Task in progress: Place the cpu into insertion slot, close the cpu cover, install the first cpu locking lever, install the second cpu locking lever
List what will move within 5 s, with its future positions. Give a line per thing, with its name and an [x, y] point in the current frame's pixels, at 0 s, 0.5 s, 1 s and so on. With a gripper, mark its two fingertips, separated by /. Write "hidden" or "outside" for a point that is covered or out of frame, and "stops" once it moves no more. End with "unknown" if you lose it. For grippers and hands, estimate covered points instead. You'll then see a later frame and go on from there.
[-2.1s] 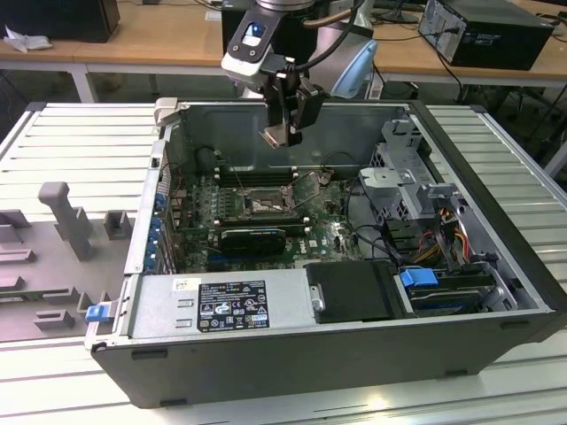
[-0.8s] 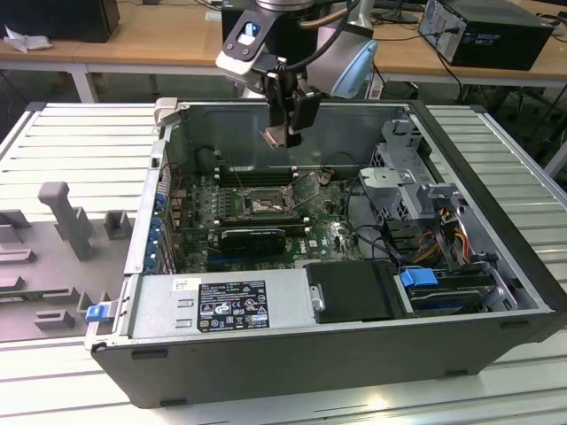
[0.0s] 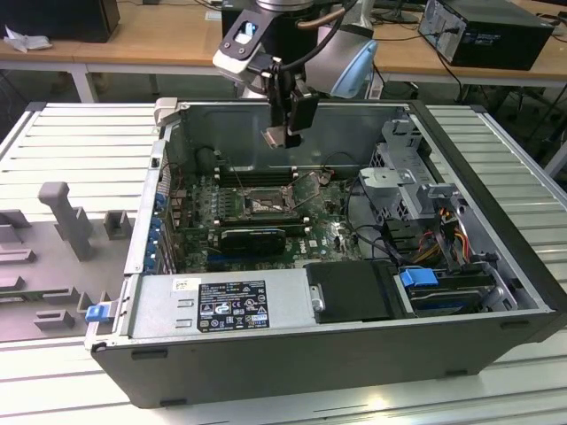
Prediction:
square silver cpu: [283, 135] [283, 135] [283, 136] [283, 138] [283, 141] [281, 147] [278, 153] [276, 158] [273, 164] [273, 170] [272, 175]
gripper: [291, 146]/[280, 129] [290, 147]/[281, 129] [290, 147]/[282, 129] [289, 149]/[283, 131] [288, 154]/[283, 135] [287, 157]/[283, 139] [286, 163]/[282, 145] [285, 169]/[281, 150] [279, 174]/[275, 156] [276, 180]/[272, 161] [275, 185]/[272, 167]

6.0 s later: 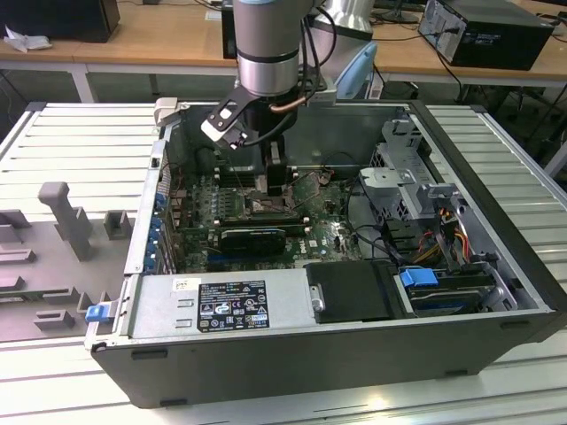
square silver cpu: [272, 185] [271, 188] [269, 192] [268, 195] [267, 198] stops
gripper: [274, 195]/[271, 177] [273, 199]/[270, 181] [271, 203]/[268, 185] [270, 208]/[267, 191] [269, 210]/[267, 192] [269, 212]/[267, 194] [269, 212]/[267, 195] [269, 212]/[267, 195] [269, 212]/[268, 195] [270, 213]/[267, 193] [270, 210]/[268, 190]

